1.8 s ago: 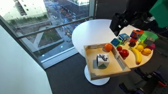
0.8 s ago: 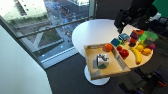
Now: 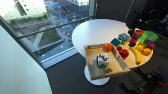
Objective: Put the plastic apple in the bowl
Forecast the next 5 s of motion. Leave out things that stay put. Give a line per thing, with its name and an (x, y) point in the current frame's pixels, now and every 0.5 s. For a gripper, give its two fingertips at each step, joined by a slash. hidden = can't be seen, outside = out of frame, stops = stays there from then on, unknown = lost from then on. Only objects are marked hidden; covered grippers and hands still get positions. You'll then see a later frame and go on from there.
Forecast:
gripper: (147, 29)/(130, 34) (148, 35)/(134, 39) (143, 42)/(131, 45) (140, 45)/(130, 47) (141, 42)/(131, 44) (141, 41)/(131, 44) (141, 42)/(131, 45) (140, 45)/(130, 48) (136, 47)/(127, 50) (133, 48)/(124, 51) (130, 49)/(122, 51)

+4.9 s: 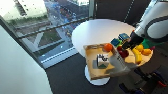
red plastic apple: (124, 54) (124, 54) (124, 54) (124, 53) (123, 52) (122, 47) (127, 43) (132, 38) (137, 34) (145, 32) (152, 31)
gripper: (130, 49)/(122, 51) (128, 50)/(121, 52) (127, 51)/(120, 54) (126, 52)/(120, 54) (126, 51)/(120, 52) (125, 46)/(118, 48) (127, 41)/(120, 42) (135, 36)/(126, 36) (142, 33)/(133, 33) (149, 31)/(140, 31) (157, 31)/(147, 30)

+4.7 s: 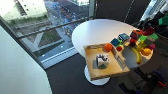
red plastic apple: (148, 31) (155, 31) (157, 31) (159, 31) (160, 32) (159, 32) (156, 32) (154, 33) (151, 36) (148, 35) (147, 35)
gripper: (153, 31)/(143, 31) (160, 31)/(150, 30) (165, 32)/(154, 30) (165, 32)/(154, 30) (166, 32)/(156, 30) (164, 32)/(154, 31) (161, 32)/(151, 31) (160, 33)/(150, 32) (160, 33)/(148, 32) (159, 33)/(147, 31) (155, 31)/(144, 30)

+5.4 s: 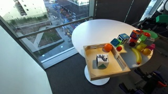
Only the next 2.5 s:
gripper: (152, 30)/(141, 29) (151, 30)/(140, 29) (151, 31)/(141, 31) (157, 31)/(146, 32) (163, 28)/(153, 30) (167, 22)/(159, 23)

